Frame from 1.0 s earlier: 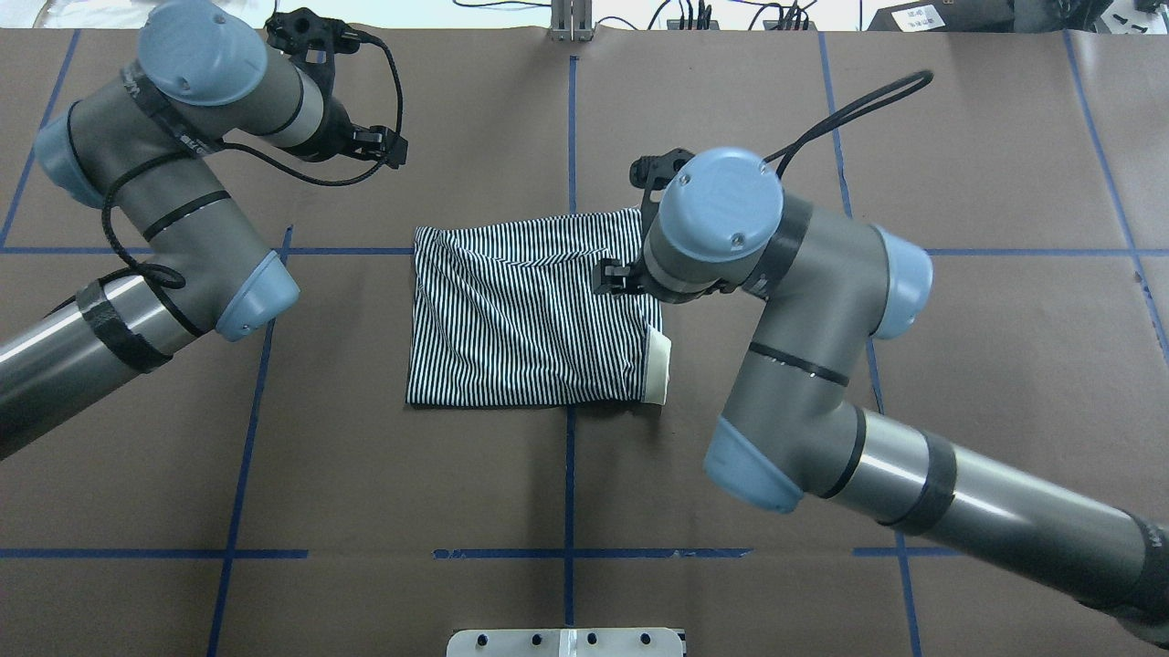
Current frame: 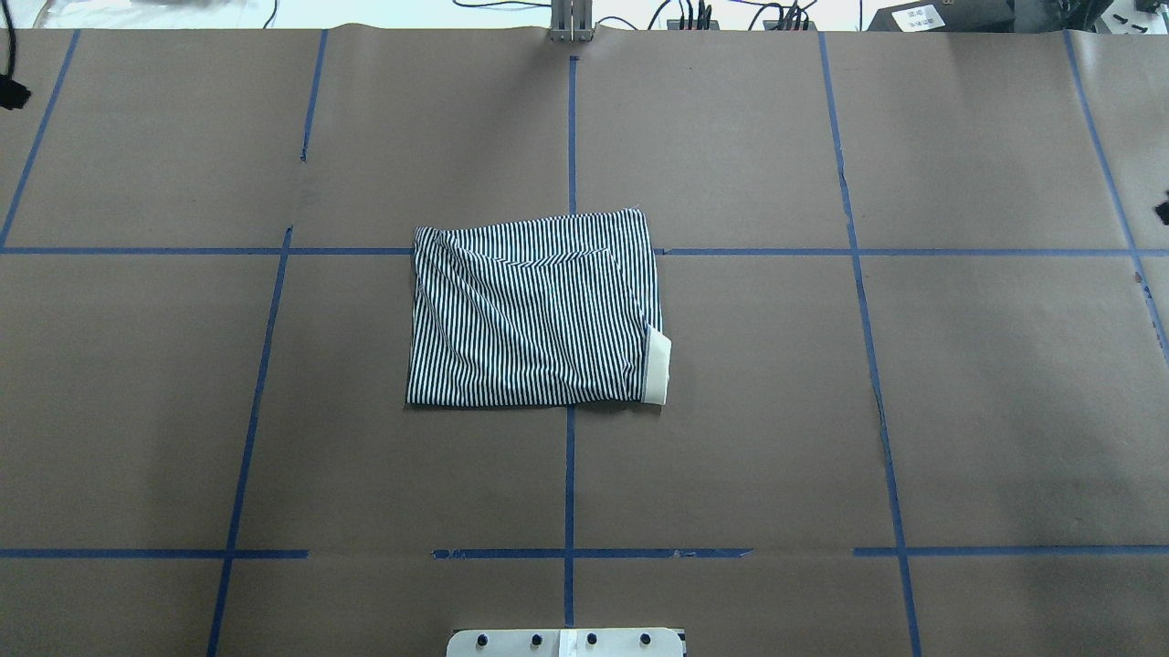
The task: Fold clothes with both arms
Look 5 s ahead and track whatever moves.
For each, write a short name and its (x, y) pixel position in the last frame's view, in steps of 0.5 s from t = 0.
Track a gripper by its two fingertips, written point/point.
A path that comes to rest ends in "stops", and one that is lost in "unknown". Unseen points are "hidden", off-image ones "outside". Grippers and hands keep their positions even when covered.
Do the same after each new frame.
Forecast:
robot's left gripper: outside/(25, 100) outside outside outside outside outside outside stops
robot's right gripper: (1155, 218)/outside outside outside outside outside outside outside outside outside stops

